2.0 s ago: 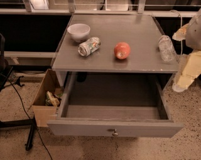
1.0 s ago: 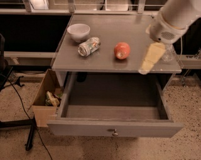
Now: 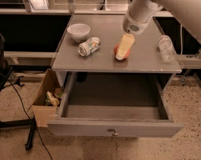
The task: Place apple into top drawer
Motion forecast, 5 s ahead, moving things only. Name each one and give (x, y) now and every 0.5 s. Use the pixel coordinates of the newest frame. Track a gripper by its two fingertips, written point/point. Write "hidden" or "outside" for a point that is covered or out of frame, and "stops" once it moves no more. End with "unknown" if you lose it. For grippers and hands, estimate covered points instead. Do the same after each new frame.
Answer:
red apple: (122, 51) (122, 51) (122, 51) (122, 51) (122, 51) (122, 51) (122, 51) (122, 51) (122, 51) (127, 47) (132, 43)
robot gripper with yellow fingers: (119, 58)/(125, 28) (120, 58)/(126, 28) (123, 58)/(131, 30) (122, 60)/(131, 34) (120, 61)/(129, 37) (117, 62)/(127, 38) (115, 63)/(124, 40) (115, 61)/(122, 43) (116, 59)/(120, 46) (121, 56)/(125, 42) (126, 53)/(130, 37)

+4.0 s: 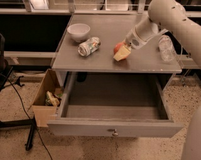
red apple: (122, 51) (127, 47) (132, 43) (136, 41) (139, 43) (143, 50) (147, 58) (146, 69) (146, 73) (144, 77) (141, 80)
robot gripper with yellow fingers: (116, 59)/(120, 46) (121, 56)/(125, 42) (126, 53)/(130, 37) (131, 52)/(134, 35) (134, 55)/(138, 37) (138, 63)/(141, 44) (141, 71)/(145, 50) (138, 82)/(143, 61) (138, 86)/(143, 64) (136, 89)/(141, 68) (135, 92)/(139, 71)

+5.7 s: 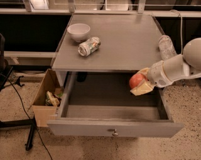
red apple: (139, 83) (139, 87) (138, 90) (135, 96) (132, 100) (129, 100) (126, 99) (124, 98) (122, 97) stops
robot gripper with yellow fingers: (133, 93)/(136, 74) (133, 96)/(137, 79) (132, 99)/(136, 81) (129, 105)/(132, 88) (126, 110)/(129, 92) (124, 109)/(127, 92) (120, 108)/(124, 92) (118, 105)/(123, 90) (117, 103)/(121, 90) stops

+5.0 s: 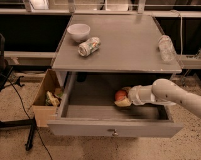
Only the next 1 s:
robot gripper with yellow fingers: (116, 103)/(121, 90) (116, 108)/(124, 87) (116, 112)/(127, 83)

